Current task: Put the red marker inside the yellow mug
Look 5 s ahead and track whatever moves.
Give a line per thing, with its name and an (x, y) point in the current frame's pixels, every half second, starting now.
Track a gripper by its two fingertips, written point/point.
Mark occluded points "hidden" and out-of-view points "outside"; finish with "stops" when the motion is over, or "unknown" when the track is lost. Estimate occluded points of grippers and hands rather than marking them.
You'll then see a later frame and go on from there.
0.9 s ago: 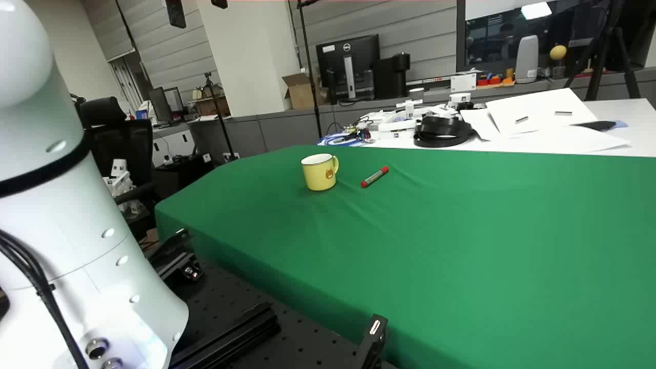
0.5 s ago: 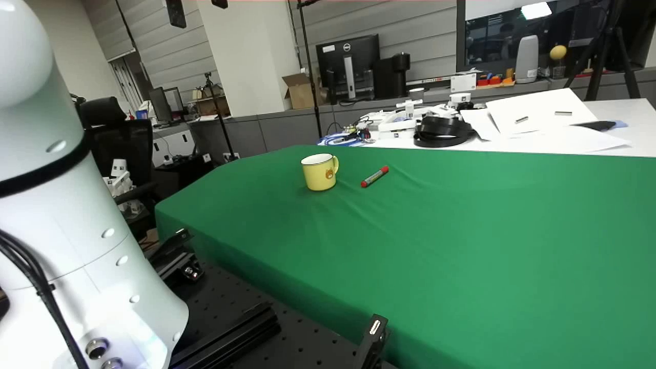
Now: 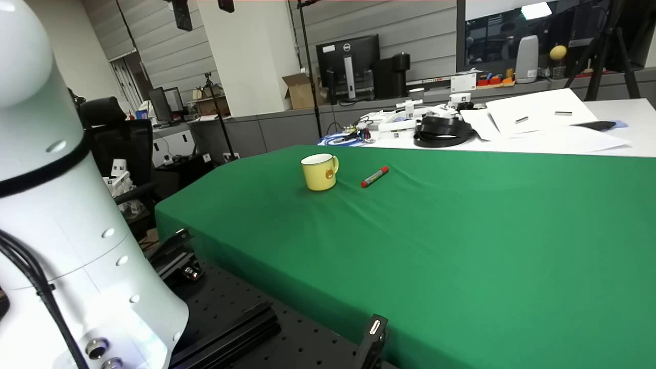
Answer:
black robot gripper: (186, 30)/(228, 11) (265, 77)/(311, 69) (326, 101)/(368, 94) (350, 110)/(385, 104) (352, 111)/(385, 106) (357, 124)/(389, 121) (357, 142)/(386, 143) (355, 161)/(382, 164) (356, 179)/(378, 182) (367, 174)/(378, 176) (372, 169)/(380, 169)

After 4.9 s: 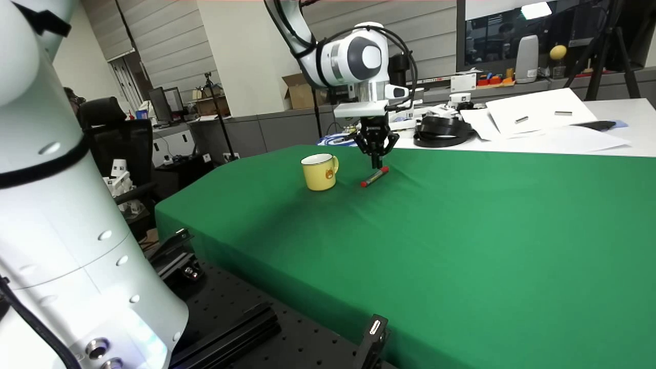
red marker: (374, 176) (374, 176) (374, 176) (375, 172) (376, 167) (366, 161) (355, 155) (336, 145) (317, 136) (303, 131) (309, 147)
black robot gripper: (375, 168)/(379, 168) (365, 171)/(382, 173) (362, 181)/(379, 183) (366, 176)/(378, 177) (370, 170)/(377, 171) (359, 162)/(366, 162) (347, 153)/(354, 153) (329, 142)/(336, 142) (311, 130)/(317, 132) (296, 123)/(303, 125) (298, 132)/(307, 135)

